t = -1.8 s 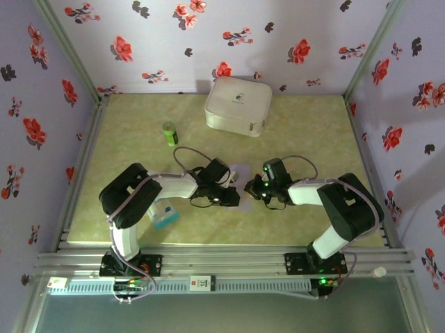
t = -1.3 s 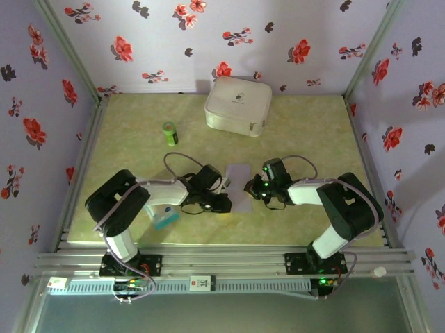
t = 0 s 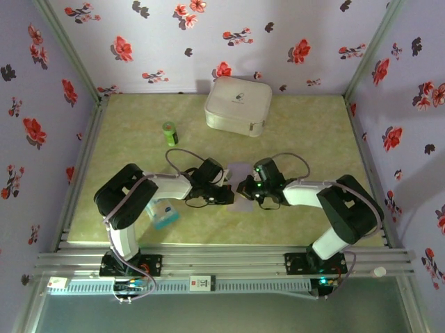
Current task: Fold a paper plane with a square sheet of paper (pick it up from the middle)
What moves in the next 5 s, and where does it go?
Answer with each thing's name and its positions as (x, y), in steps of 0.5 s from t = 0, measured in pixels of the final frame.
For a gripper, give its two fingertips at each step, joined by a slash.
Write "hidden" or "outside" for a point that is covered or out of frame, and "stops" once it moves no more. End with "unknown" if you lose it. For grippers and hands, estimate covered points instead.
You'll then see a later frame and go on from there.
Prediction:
robot's left gripper: (234, 201)/(234, 201) (234, 201)/(234, 201) (233, 202)/(234, 202) (233, 191)/(235, 191) (231, 197)/(232, 197) stops
robot's right gripper: (238, 191)/(238, 191) (248, 187)/(248, 187) (257, 179)/(258, 180) (251, 195)/(254, 197) (249, 204)/(254, 207) (247, 205)/(252, 208) (240, 196)/(248, 202) (241, 187)/(248, 193) (242, 185)/(248, 191) (245, 187)/(248, 190) (246, 186)/(246, 187)

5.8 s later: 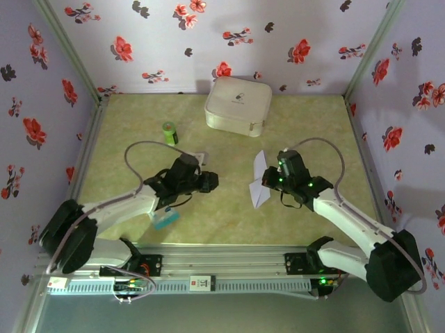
lilac paper sheet: (261, 180) (272, 180) (266, 182) (251, 184) (240, 187) (238, 189) (236, 191) (236, 189) stops
robot's left gripper: (213, 178)/(217, 178) (189, 172)/(200, 171) (171, 175)/(192, 170) (164, 176)/(185, 170) (165, 176)/(185, 170) (174, 181)/(194, 175) (195, 184)/(207, 180) (204, 187)/(215, 183) (211, 188)/(220, 184) (218, 192)/(225, 189) (221, 191)/(227, 187)
robot's right gripper: (265, 176)/(265, 176) (273, 177)/(274, 177) (268, 178)/(268, 178) (249, 184)/(249, 184) (228, 189)/(232, 188) (229, 185)/(238, 184) (256, 190)/(256, 190) (248, 192)/(248, 192) (245, 190)/(245, 190) stops

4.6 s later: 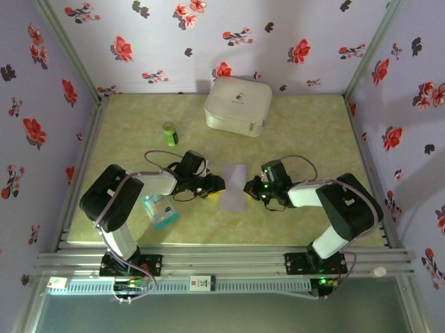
robot's right gripper: (245, 190)/(245, 190) (245, 190)/(245, 190) (245, 190)/(245, 190) (245, 190)/(245, 190) (245, 190)/(245, 190) (243, 187)/(246, 189) (236, 188)/(243, 188) (218, 212)/(226, 203) (216, 211)/(225, 202) (221, 208)/(225, 203) (224, 203)/(224, 203)

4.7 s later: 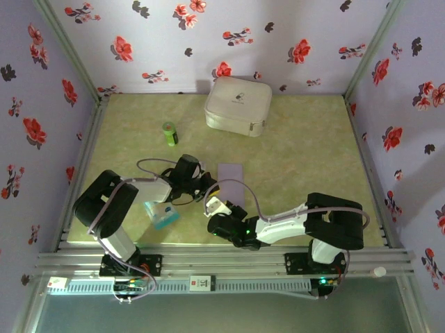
robot's left gripper: (220, 189)/(220, 189) (216, 186)/(221, 182) (203, 180)/(210, 176) (215, 168)/(220, 166) (225, 173)/(229, 172) (226, 181)/(229, 180) stops
robot's right gripper: (222, 206)/(225, 203) (225, 202)/(225, 202) (224, 200)/(224, 200) (221, 201)/(221, 201) (220, 204)/(220, 204) (221, 205)/(221, 205) (229, 198)/(229, 198) (231, 197)/(232, 197) stops

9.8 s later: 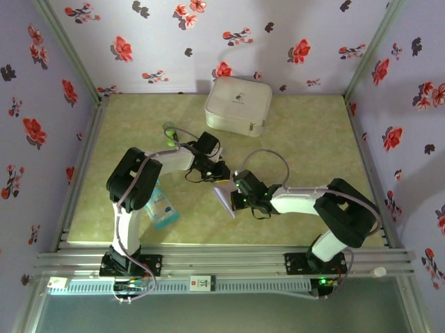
robot's left gripper: (226, 180)/(229, 179) (223, 173)/(229, 171) (217, 178)/(217, 178) (223, 188)/(223, 188) (226, 191)/(226, 191) (223, 196)/(223, 196) stops
robot's right gripper: (234, 198)/(234, 198) (234, 197)/(234, 197) (234, 197)/(234, 197) (233, 197)/(233, 196) (233, 197)/(233, 197) (233, 197)/(233, 197) (232, 194)/(237, 193) (227, 200)/(228, 200) (222, 207)/(222, 207) (225, 210)/(225, 210) (225, 211)/(226, 212)

